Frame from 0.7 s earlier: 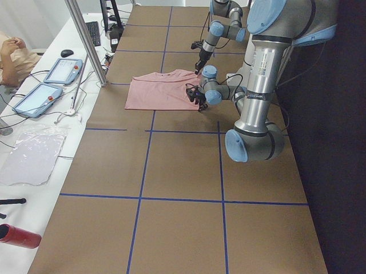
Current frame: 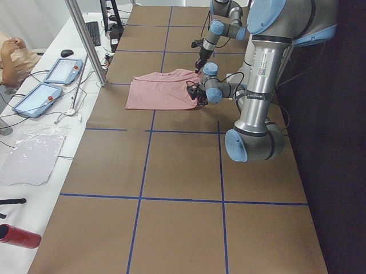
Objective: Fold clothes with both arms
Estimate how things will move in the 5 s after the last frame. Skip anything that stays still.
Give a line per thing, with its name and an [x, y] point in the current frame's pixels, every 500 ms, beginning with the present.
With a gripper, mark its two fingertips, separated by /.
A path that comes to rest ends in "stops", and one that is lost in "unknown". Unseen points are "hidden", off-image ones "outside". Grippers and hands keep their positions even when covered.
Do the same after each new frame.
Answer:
robot's left gripper: [199, 105]/[198, 104] [204, 89]/[204, 88] [185, 85]/[185, 85] [161, 91]/[161, 90] [152, 94]/[152, 94] [137, 96]/[136, 89] [133, 99]/[134, 92] [120, 125]/[125, 116] [116, 143]/[123, 133] [121, 166]/[131, 150] [129, 187]/[139, 168]
robot's right gripper: [197, 73]/[197, 73] [207, 63]/[207, 63] [189, 58]/[189, 58] [165, 65]/[165, 64] [156, 67]/[157, 67] [140, 62]/[145, 60] [139, 45]/[146, 42] [148, 20]/[151, 17] [159, 9]/[161, 6] [165, 8]/[166, 5] [168, 8]/[167, 4]

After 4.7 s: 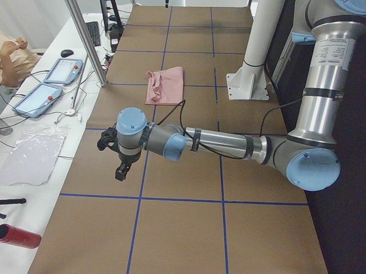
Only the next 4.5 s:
robot's left gripper: [123, 177]/[134, 159] [134, 190]/[144, 170] [137, 192]/[146, 172] [139, 210]/[147, 189] [143, 199]/[149, 178] [153, 187]/[159, 167] [157, 186]/[163, 166] [158, 186]/[164, 166] [166, 192]/[171, 171] [173, 194]/[175, 173]
robot's right gripper: [167, 9]/[167, 6] [168, 7]/[167, 3] [168, 5]/[167, 2] [171, 2]/outside [175, 4]/[174, 0] stops

